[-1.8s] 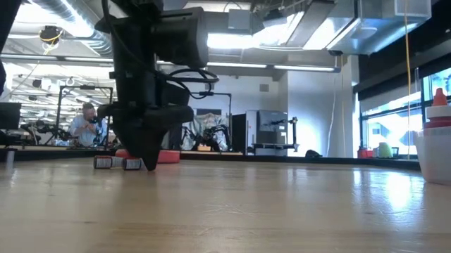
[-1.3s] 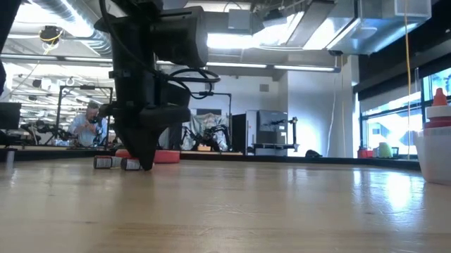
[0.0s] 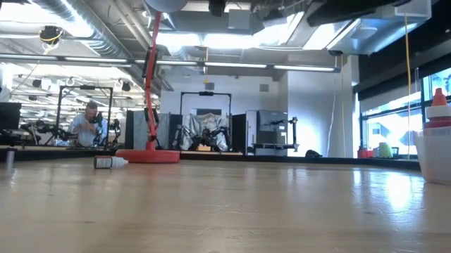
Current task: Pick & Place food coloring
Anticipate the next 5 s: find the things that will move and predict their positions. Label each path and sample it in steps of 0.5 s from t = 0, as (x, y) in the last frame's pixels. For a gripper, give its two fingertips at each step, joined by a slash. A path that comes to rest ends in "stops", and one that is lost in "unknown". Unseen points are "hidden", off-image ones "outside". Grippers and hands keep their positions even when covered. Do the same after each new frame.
robot's left gripper: outside outside outside outside outside outside (250, 20)/(261, 15) (239, 46)/(250, 43) (179, 120)/(187, 124) (124, 138)/(133, 144) (117, 142)/(128, 149)
robot's right gripper: (318, 19)/(311, 22) outside/(287, 4) outside outside outside (303, 5)/(297, 10) outside outside outside outside outside

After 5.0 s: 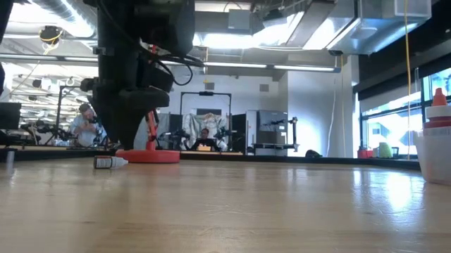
small food coloring bottle with white cap: (110, 162) (110, 162) (110, 162) (110, 162) (111, 162) (140, 153) (276, 49) hidden hidden hidden hidden
robot's left gripper: (117, 142)/(128, 149) (117, 141)/(131, 150) (109, 150)/(124, 160) (106, 162)/(117, 172) (107, 167)/(111, 171) (142, 156)/(146, 157) (284, 53)/(288, 44) outside outside outside outside
robot's right gripper: outside outside outside outside outside outside (394, 13)/(366, 22) outside/(306, 5) outside outside outside

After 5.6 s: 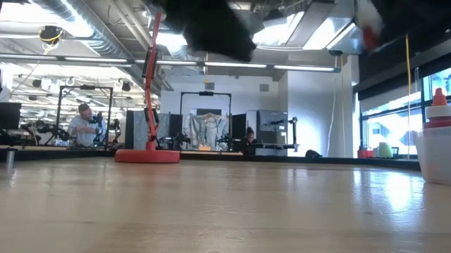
robot's left gripper: (252, 60)/(257, 49) (212, 101)/(214, 96) (142, 134)/(138, 132) (97, 140)/(86, 137) (57, 139)/(51, 131) outside outside outside outside outside outside
robot's right gripper: (370, 44)/(361, 49) outside outside outside outside outside outside outside outside outside outside

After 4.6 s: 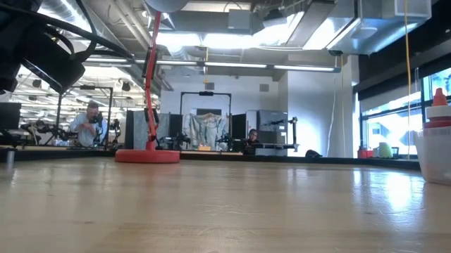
dark food coloring bottle with white cap: hidden hidden hidden hidden hidden (268, 46) (281, 27) (293, 8) (296, 4) (296, 4) hidden
robot's left gripper: outside outside outside outside (147, 112)/(145, 104) (274, 35)/(276, 27) (291, 5)/outside (292, 2)/outside (291, 3)/outside (284, 20)/(291, 2) (251, 73)/(256, 57)
robot's right gripper: outside outside outside outside outside/(418, 21) (339, 29)/(327, 29) (315, 14)/(310, 10) (301, 17)/(299, 14) (300, 15)/(298, 13) (304, 9)/(302, 7) outside

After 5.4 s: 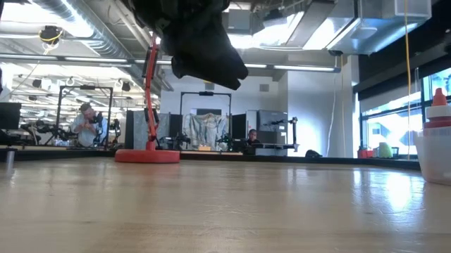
dark food coloring bottle with white cap: hidden hidden hidden hidden hidden hidden hidden hidden (111, 140) (203, 71) hidden
robot's left gripper: (240, 87)/(247, 78) (220, 105)/(224, 99) (175, 134)/(176, 131) (60, 135)/(60, 145) outside outside outside outside (16, 149)/(12, 150) (222, 89)/(224, 80) outside
robot's right gripper: outside outside outside outside outside outside outside outside outside outside/(431, 35) outside

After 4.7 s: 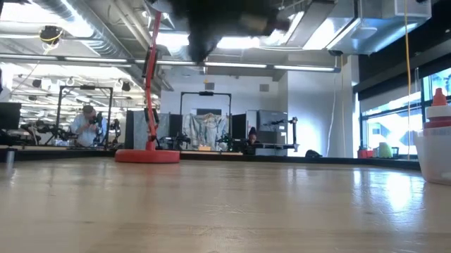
robot's left gripper: (269, 37)/(273, 24) outside outside outside outside outside outside outside outside outside (278, 34)/outside

